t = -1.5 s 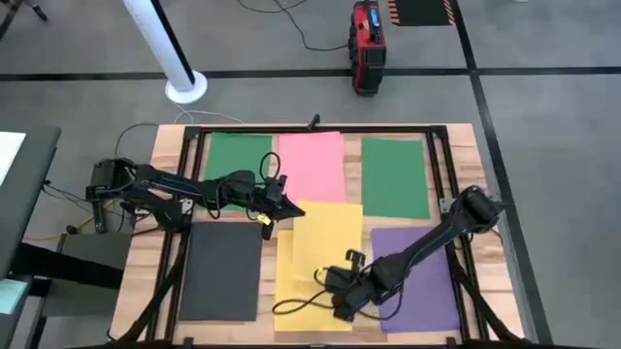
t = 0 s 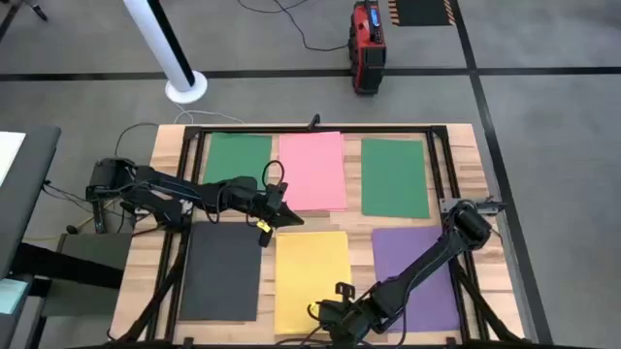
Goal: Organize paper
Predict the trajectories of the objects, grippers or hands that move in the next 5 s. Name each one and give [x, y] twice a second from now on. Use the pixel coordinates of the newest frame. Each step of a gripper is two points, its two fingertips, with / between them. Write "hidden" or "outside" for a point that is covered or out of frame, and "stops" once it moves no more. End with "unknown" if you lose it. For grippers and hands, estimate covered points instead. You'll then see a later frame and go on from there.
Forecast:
right gripper: [323, 326]/[324, 323] [333, 328]/[334, 325] [343, 331]/[344, 328] [348, 331]/[349, 328] [349, 329]/[350, 326] [344, 325]/[345, 322] [344, 321]/[345, 319] [366, 300]/[367, 297] [373, 262]/[374, 259] [365, 232]/[366, 229] [364, 215]/[365, 212]

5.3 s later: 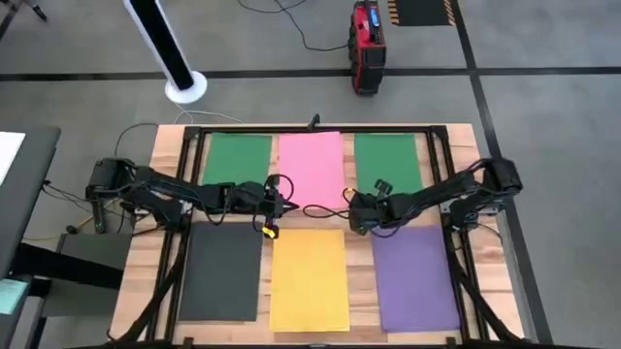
left gripper: [299, 207]/[299, 206] [309, 202]/[309, 194] [336, 199]/[338, 190] [358, 199]/[361, 189] [365, 200]/[368, 191] [363, 201]/[366, 192] [359, 206]/[362, 198] [356, 211]/[358, 203] [359, 219]/[363, 212] [365, 219]/[370, 211] [362, 214]/[366, 208]
right gripper: [362, 211]/[363, 208] [367, 207]/[368, 204] [366, 208]/[367, 205] [365, 208]/[366, 206] [364, 208]/[365, 206] [366, 212]/[367, 209] [375, 229]/[376, 226] [385, 246]/[386, 243] [394, 259]/[395, 256] stops

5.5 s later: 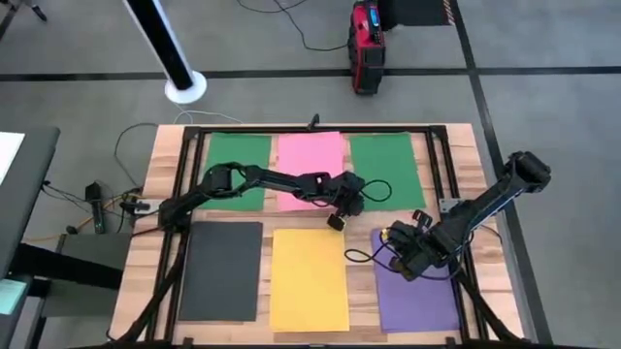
green paper sheet: [382, 172] [377, 170] [364, 169] [348, 171] [323, 172] [289, 171] [261, 170] [254, 169] [246, 168] [242, 171] [241, 175]
left gripper: [358, 208]/[361, 206] [355, 203]/[357, 201] [338, 208]/[340, 206] [321, 205]/[323, 203] [297, 198]/[299, 196] [264, 197]/[266, 195] [236, 196]/[238, 194] [225, 196]/[227, 194] [215, 197]/[217, 195] [214, 198]/[216, 197] [223, 201]/[225, 199]

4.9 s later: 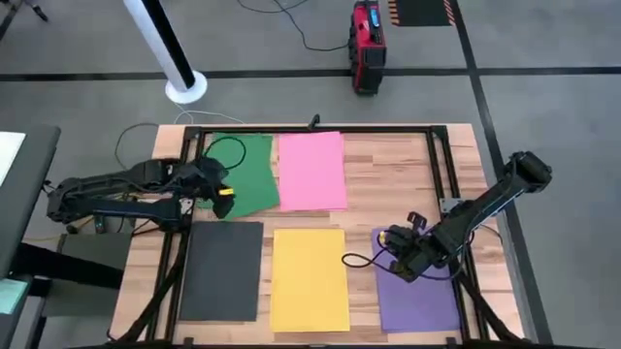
left gripper: [219, 201]/[221, 199] [236, 203]/[238, 201] [252, 205]/[254, 203] [267, 207]/[269, 205] [265, 205]/[267, 203] [263, 205]/[265, 203] [258, 200]/[260, 198] [262, 198]/[264, 196] [268, 198]/[270, 196] stops

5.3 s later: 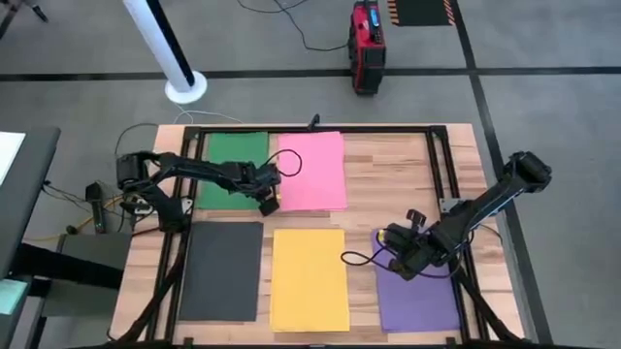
left gripper: [267, 199]/[269, 197] [272, 198]/[274, 196] [281, 196]/[281, 194] [273, 192]/[273, 190] [249, 186]/[249, 184] [241, 183]/[241, 181] [242, 180]/[242, 178] stops
right gripper: [393, 263]/[394, 260] [389, 263]/[390, 261] [380, 250]/[380, 247] [380, 219]/[380, 217] [397, 199]/[397, 197] [390, 196]/[390, 194] [389, 185]/[389, 183] stops

